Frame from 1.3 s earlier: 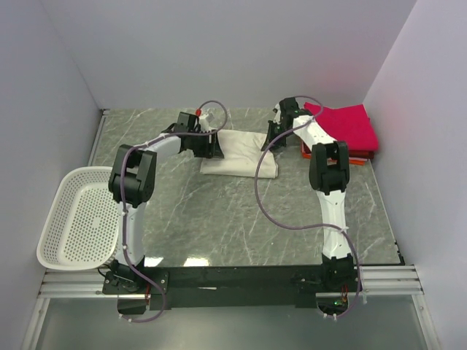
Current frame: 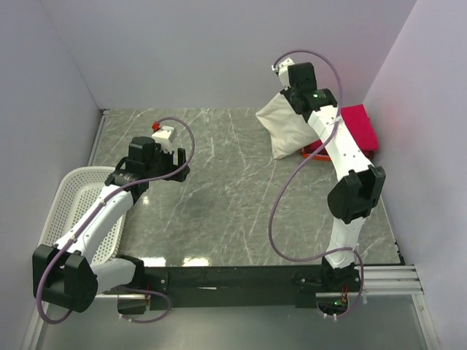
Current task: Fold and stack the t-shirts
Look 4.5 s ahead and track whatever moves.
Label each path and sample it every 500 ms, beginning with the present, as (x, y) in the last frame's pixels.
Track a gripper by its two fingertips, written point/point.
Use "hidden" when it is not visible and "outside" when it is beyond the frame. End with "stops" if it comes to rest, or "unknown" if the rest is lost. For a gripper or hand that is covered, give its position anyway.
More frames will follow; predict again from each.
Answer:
white t-shirt: (292, 125) (307, 110) (319, 109) (334, 112) (343, 117) (346, 121) stops
robot's left gripper: (170, 165)/(189, 169) (170, 165)/(189, 170) (170, 165)/(189, 170) (170, 165)/(189, 170) (171, 165)/(190, 170) (171, 165)/(190, 170) (170, 164)/(189, 169) (170, 164)/(189, 168) (170, 163)/(190, 168) (144, 152)/(168, 151)
robot's right gripper: (305, 102)/(305, 102) (324, 89)/(324, 89) (343, 83)/(343, 83) (348, 90)/(348, 90) (364, 91)/(364, 91) (363, 87)/(380, 79) (337, 104)/(348, 99) (332, 132)/(337, 129) (323, 135)/(328, 132) (333, 129)/(364, 126)

